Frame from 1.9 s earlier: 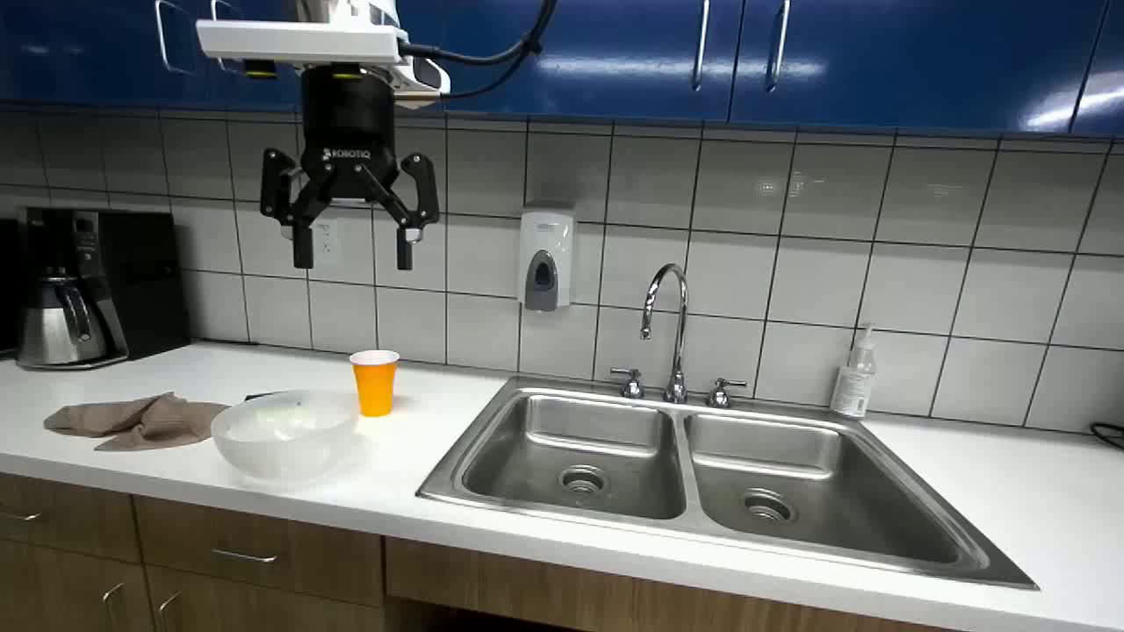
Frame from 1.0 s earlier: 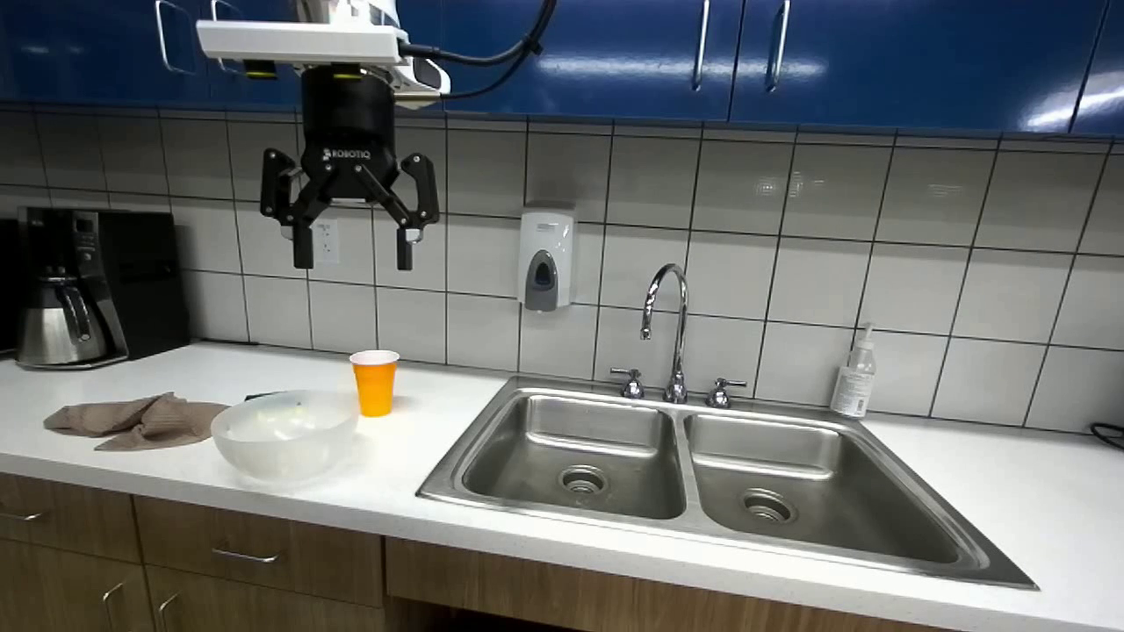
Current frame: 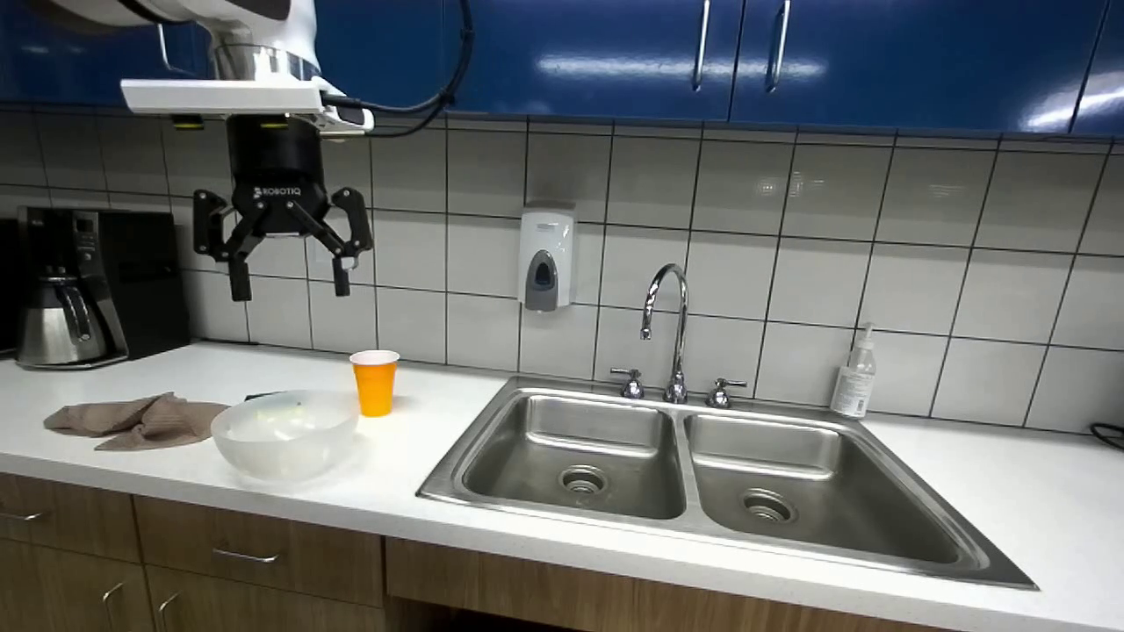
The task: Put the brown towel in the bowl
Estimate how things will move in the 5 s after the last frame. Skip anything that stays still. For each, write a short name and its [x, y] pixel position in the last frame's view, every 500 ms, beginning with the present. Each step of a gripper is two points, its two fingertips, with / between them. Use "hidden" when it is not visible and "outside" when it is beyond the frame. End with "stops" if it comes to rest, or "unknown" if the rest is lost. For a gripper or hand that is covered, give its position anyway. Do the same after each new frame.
gripper: [341, 296]/[247, 301] [307, 306]/[213, 312] [280, 322]/[189, 332] [247, 316]/[161, 328] [229, 316]/[149, 328] [203, 333]/[125, 347] [178, 354]/[101, 369] [159, 368]/[86, 386] [160, 380]/[89, 399] [161, 378]/[91, 397] [174, 375]/[107, 394]

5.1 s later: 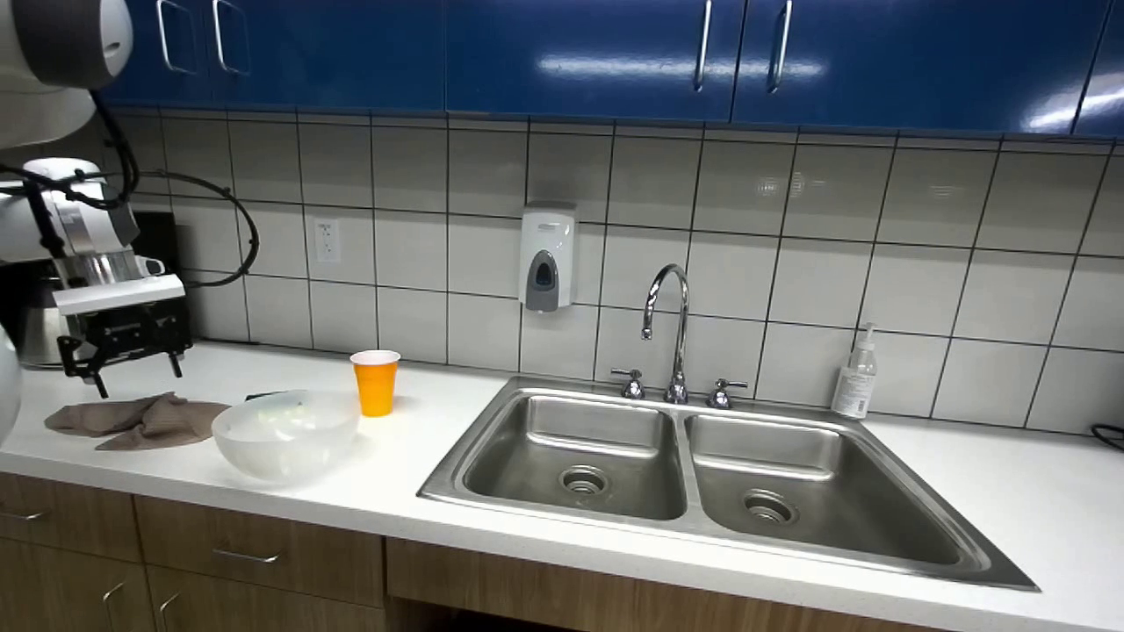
brown towel: [140, 421] [140, 421] [140, 421] [140, 421] [140, 421] [143, 421] [146, 421] [134, 412] [109, 391] [105, 374] [157, 356]
gripper: [176, 376]/[110, 395] [173, 394]/[108, 415] [170, 412]/[106, 434] [174, 410]/[114, 433] [165, 412]/[140, 421] [160, 415]/[156, 416] [169, 405]/[165, 407] [147, 381]/[143, 382] [120, 350]/[116, 351] [110, 333]/[106, 335] [161, 312]/[157, 313]

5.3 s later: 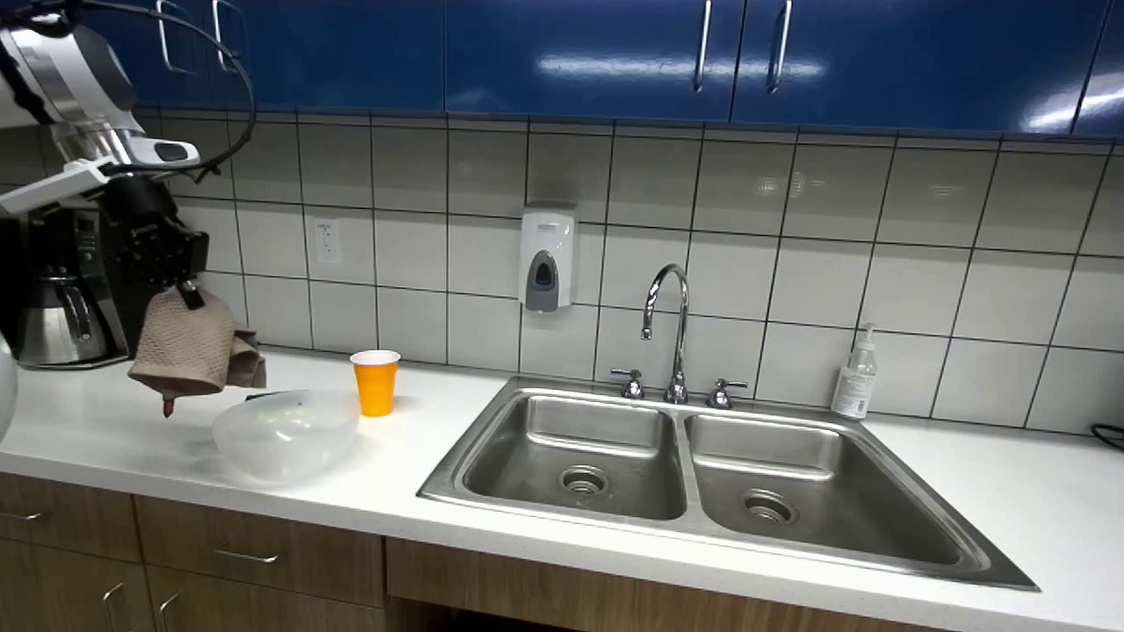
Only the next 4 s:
brown towel: [191, 346] [213, 372] [234, 399] [252, 419] [256, 419] [261, 420] [267, 428] stops
gripper: [198, 307]/[195, 308] [253, 312]/[250, 313] [274, 342]/[271, 343] [264, 397]/[262, 397] [258, 395]/[255, 396] [273, 390]/[271, 391] [290, 400]/[273, 406] [280, 362]/[244, 374] [240, 335]/[199, 346]

